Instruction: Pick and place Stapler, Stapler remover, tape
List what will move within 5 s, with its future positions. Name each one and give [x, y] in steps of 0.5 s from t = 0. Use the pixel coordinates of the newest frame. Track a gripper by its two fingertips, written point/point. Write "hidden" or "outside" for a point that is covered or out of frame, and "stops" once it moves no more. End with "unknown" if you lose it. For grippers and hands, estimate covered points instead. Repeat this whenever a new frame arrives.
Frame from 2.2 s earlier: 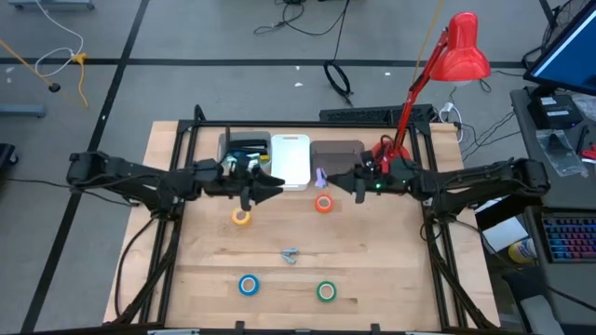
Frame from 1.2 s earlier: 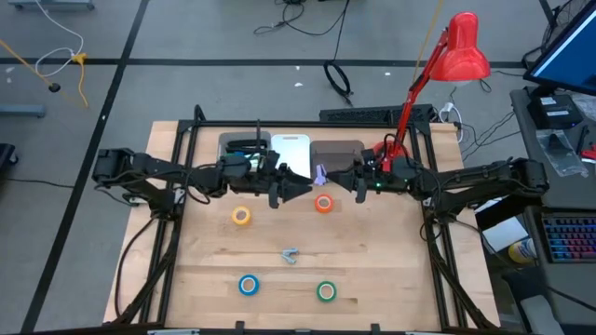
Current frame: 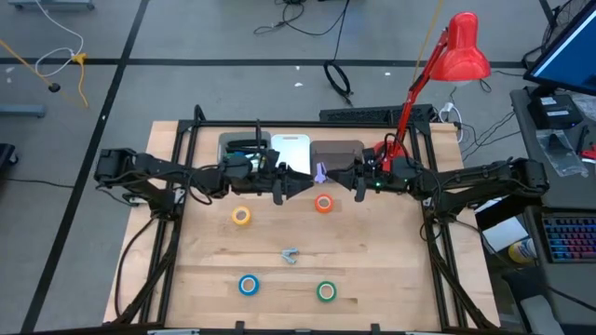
small purple stapler: [320, 173] [320, 173] [320, 173] [321, 173] [321, 173] [321, 175] [321, 176] [319, 175] [308, 160] [286, 148] hidden
robot's left gripper: [314, 177]/[314, 183] [318, 176]/[318, 182] [318, 177]/[318, 183] [318, 177]/[318, 181] [318, 177]/[318, 178] [318, 178]/[318, 178] [318, 181]/[318, 181] [317, 178]/[317, 178] [306, 164]/[306, 164] [285, 152]/[285, 152] [289, 149]/[289, 149]
robot's right gripper: [327, 173]/[327, 173] [327, 172]/[327, 172] [327, 172]/[327, 172] [327, 172]/[327, 172] [327, 172]/[327, 172] [327, 172]/[327, 172] [326, 178]/[326, 175] [327, 182]/[326, 179] [326, 187]/[326, 184] [327, 189]/[327, 185] [342, 183]/[342, 178]

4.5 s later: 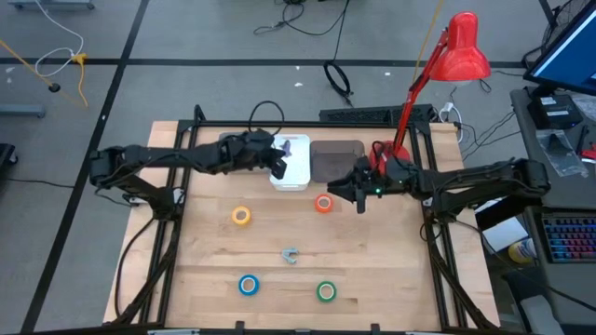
robot's left gripper: [285, 152]/[285, 152] [289, 149]/[289, 149] [288, 155]/[288, 155] [287, 156]/[287, 156] [287, 155]/[287, 155] [285, 153]/[288, 157] [295, 161]/[298, 167] [299, 203]/[301, 210] [295, 235]/[296, 243] [293, 242]/[292, 250] [292, 245]/[291, 252]
robot's right gripper: [327, 189]/[327, 185] [342, 183]/[342, 178] [356, 189]/[357, 184] [361, 188]/[361, 183] [362, 188]/[363, 183] [362, 188]/[363, 183] [366, 189]/[366, 183] [370, 190]/[370, 185] [368, 205]/[366, 201] stops

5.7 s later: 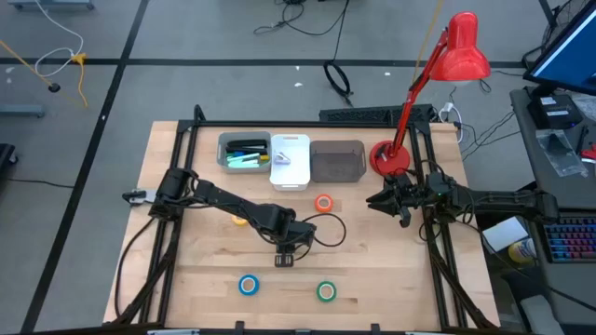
robot's left gripper: [290, 239]/[290, 247] [290, 237]/[289, 245] [286, 237]/[286, 244] [289, 239]/[289, 245] [291, 242]/[291, 243] [292, 235]/[292, 235] [305, 207]/[305, 208] [306, 165]/[306, 166] [286, 142]/[286, 142] [291, 148]/[291, 148] [290, 151]/[291, 151]

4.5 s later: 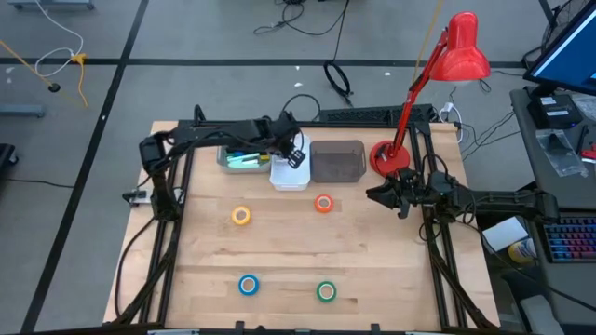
robot's left gripper: [291, 148]/[291, 148] [290, 151]/[291, 151] [290, 157]/[291, 157] [291, 156]/[293, 158] [290, 143]/[297, 147] [260, 159]/[267, 164] [232, 198]/[240, 203] [224, 209]/[232, 213] [227, 207]/[234, 211] [231, 208]/[238, 213] [233, 208]/[241, 213]

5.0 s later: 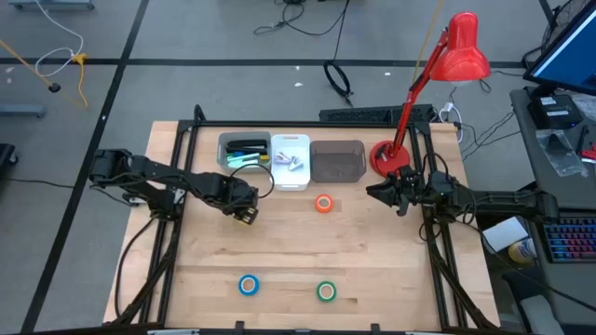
yellow tape roll: [241, 216] [242, 217] [273, 207] [286, 182] [285, 184] [287, 186] stops
robot's left gripper: [233, 208]/[241, 213] [236, 215]/[238, 216] [270, 205]/[271, 206] [288, 183]/[289, 183] stops
robot's right gripper: [367, 192]/[366, 189] [367, 192]/[366, 189] [373, 184]/[371, 181] [355, 181]/[353, 174] [322, 185]/[322, 173] [306, 183]/[306, 171] [296, 185]/[296, 172] [291, 184]/[291, 171] [291, 181]/[291, 176] [291, 180]/[291, 178] [292, 184]/[292, 182]

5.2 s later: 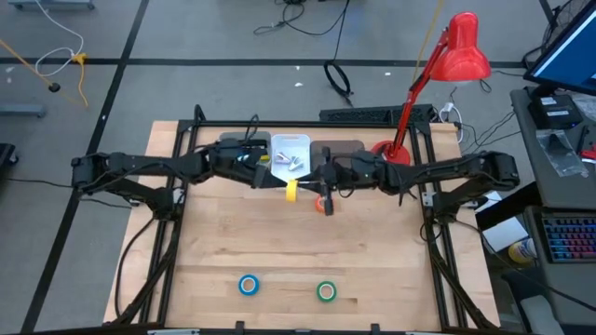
yellow tape roll: [292, 190] [318, 169] [342, 147] [345, 154] [346, 154] [348, 156] [348, 157] hidden hidden [348, 157] [348, 157]
robot's left gripper: [285, 185]/[288, 185] [268, 185]/[276, 187] [269, 186]/[277, 189] [269, 184]/[278, 188] [269, 183]/[278, 187] [270, 182]/[278, 187] [270, 182]/[278, 187] [270, 184]/[278, 190] [270, 196]/[275, 207] [252, 189]/[256, 202] [245, 193]/[245, 206]
robot's right gripper: [296, 183]/[296, 182] [324, 157]/[324, 156] [345, 142]/[346, 140] [348, 150]/[348, 148] [347, 150]/[347, 149] [348, 151]/[349, 150] [349, 155]/[350, 150] [339, 160]/[340, 154] [331, 197]/[329, 190] [326, 211]/[322, 201] [327, 212]/[324, 202]

